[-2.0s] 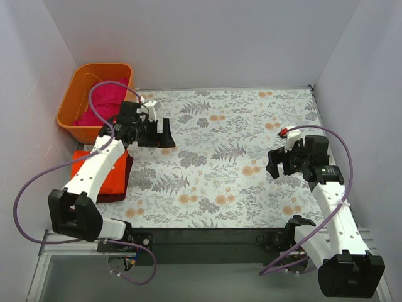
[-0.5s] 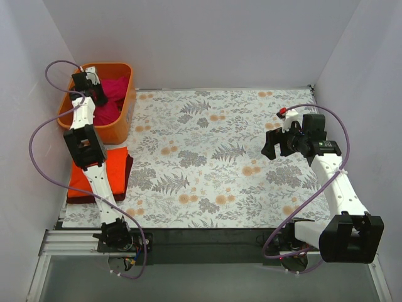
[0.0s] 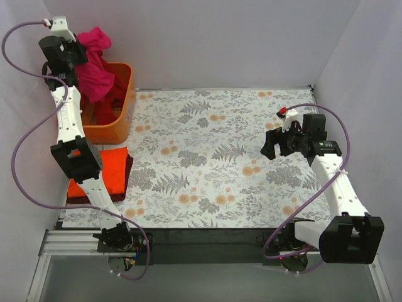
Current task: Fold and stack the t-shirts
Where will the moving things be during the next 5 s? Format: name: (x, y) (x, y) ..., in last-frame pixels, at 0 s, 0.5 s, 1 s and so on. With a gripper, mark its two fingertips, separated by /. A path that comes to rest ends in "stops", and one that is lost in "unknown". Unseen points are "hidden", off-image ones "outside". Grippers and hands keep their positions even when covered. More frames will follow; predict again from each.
magenta t-shirt: (95, 69) (93, 70) (96, 86) (101, 105) (93, 97) (84, 78) (124, 61) (190, 70) (198, 105) (206, 139) (211, 155)
robot's left gripper: (83, 47)/(86, 47) (85, 23)/(88, 23) (86, 77)/(89, 77) (91, 89)/(100, 87) (87, 78)/(88, 78) outside outside outside (184, 80)/(191, 84) (142, 129)/(156, 131) (167, 155)/(179, 160)
robot's right gripper: (262, 150)/(278, 143) (262, 152)/(279, 144) (262, 155)/(279, 147) (261, 159)/(278, 152) (261, 160)/(278, 152) (261, 159)/(278, 152) (262, 158)/(279, 150) (262, 156)/(279, 148) (267, 151)/(285, 142) (261, 163)/(276, 153) (239, 146)/(250, 138)

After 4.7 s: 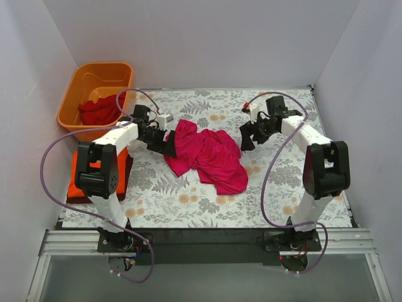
magenta t-shirt: (210, 155) (213, 155) (216, 154) (217, 154) (217, 154) (217, 154) (217, 154) (217, 154) (218, 154) (217, 154) (214, 156)
robot's left gripper: (164, 153)/(176, 156) (164, 160)/(178, 165) (163, 155)/(164, 155) (157, 144)/(158, 144) (153, 138)/(160, 140) (165, 155)/(170, 159) (163, 157)/(167, 162) (163, 157)/(164, 159) (163, 157)/(164, 159) (162, 158)/(163, 159) (161, 161)/(162, 163)
robot's right gripper: (242, 149)/(253, 140) (231, 150)/(240, 143) (249, 143)/(249, 143) (268, 130)/(268, 130) (265, 133)/(265, 133) (266, 135)/(266, 135) (265, 135)/(265, 135) (274, 137)/(281, 135) (265, 146)/(273, 147) (256, 130)/(256, 130) (237, 167)/(242, 155)

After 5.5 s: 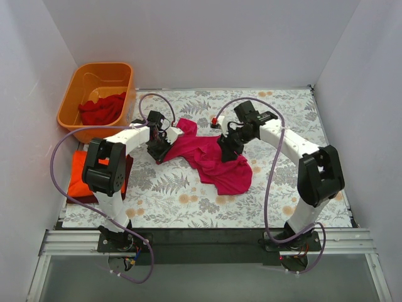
magenta t-shirt: (212, 158) (212, 158) (211, 158) (211, 154) (215, 132) (225, 98) (234, 84) (229, 71) (225, 57) (227, 88) (237, 68)
robot's left gripper: (161, 162)/(162, 163) (160, 163)/(162, 164) (160, 163)/(162, 164) (157, 157)/(158, 158) (145, 104)/(146, 104) (123, 50)/(125, 51) (101, 46)/(104, 47) (132, 54)/(134, 55) (140, 22)/(141, 22) (150, 81)/(151, 81) (149, 86)/(151, 87)
robot's right gripper: (222, 161)/(224, 155) (213, 164)/(217, 158) (210, 167)/(212, 164) (224, 144)/(224, 144) (275, 87)/(275, 87) (337, 30)/(337, 30) outside (340, 25)/(340, 25) outside (302, 58)/(302, 58) (305, 59)/(305, 59)

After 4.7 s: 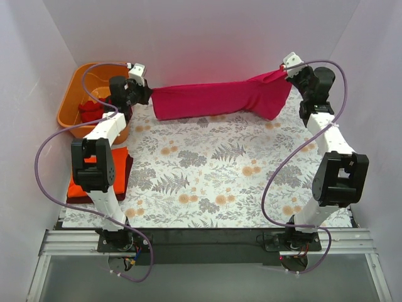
magenta t-shirt: (226, 98) (245, 49) (232, 82) (214, 65) (225, 61) (219, 101) (217, 105) (216, 139) (216, 139) (216, 139) (220, 145)
robot's left gripper: (151, 90)/(152, 90) (112, 31)/(114, 32) (116, 29)/(118, 30) (131, 16)/(132, 17) (143, 54)/(145, 55) (152, 102)/(153, 103) (152, 128)/(153, 130) (149, 178)/(150, 187) (153, 148)/(156, 151) (154, 154)/(158, 155) (152, 156)/(155, 156)
robot's right gripper: (301, 65)/(301, 65) (376, 1)/(376, 1) outside outside (314, 28)/(314, 28) (293, 72)/(293, 72) (290, 119)/(290, 119) (282, 189)/(279, 167) (274, 134)/(278, 127) (275, 143)/(278, 141) (289, 174)/(290, 173)

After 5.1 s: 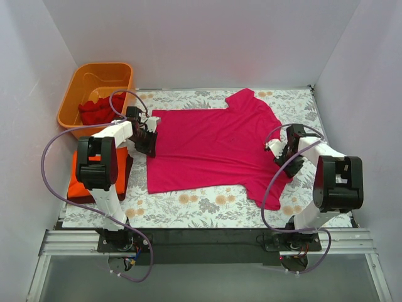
robot's left gripper: (152, 156)/(154, 156) (153, 134)/(157, 135) (157, 146)/(161, 146) (155, 149)/(159, 149) (181, 137)/(186, 143) (188, 163)/(193, 167) (177, 164)/(183, 167) (174, 167)/(180, 171) (174, 169)/(180, 173) (174, 169)/(180, 172) (172, 171)/(177, 173)
robot's right gripper: (290, 177)/(291, 176) (283, 130)/(284, 129) (276, 127)/(278, 126) (288, 123)/(290, 123) (288, 128)/(293, 124) (259, 196)/(260, 190) (250, 207)/(250, 198) (247, 197)/(247, 197) (263, 181)/(264, 179) (262, 175)/(263, 173) (253, 202)/(253, 200)

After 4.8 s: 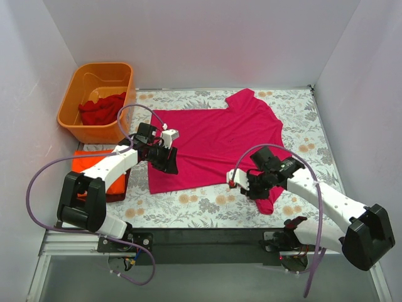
robot's left gripper: (172, 170)/(178, 173) (185, 170)/(190, 175) (239, 195)/(239, 204) (250, 191)/(251, 200) (250, 194)/(251, 195) (239, 199)/(239, 200) (234, 201)/(234, 205) (251, 198)/(250, 204) (261, 209)/(259, 215) (267, 208)/(265, 214) (266, 210)/(265, 214)
robot's right gripper: (251, 198)/(251, 196) (262, 186)/(262, 184) (278, 192)/(278, 190) (276, 200)/(277, 199) (278, 199)/(279, 197) (279, 199)/(281, 197) (278, 190)/(280, 188) (272, 193)/(274, 192) stops

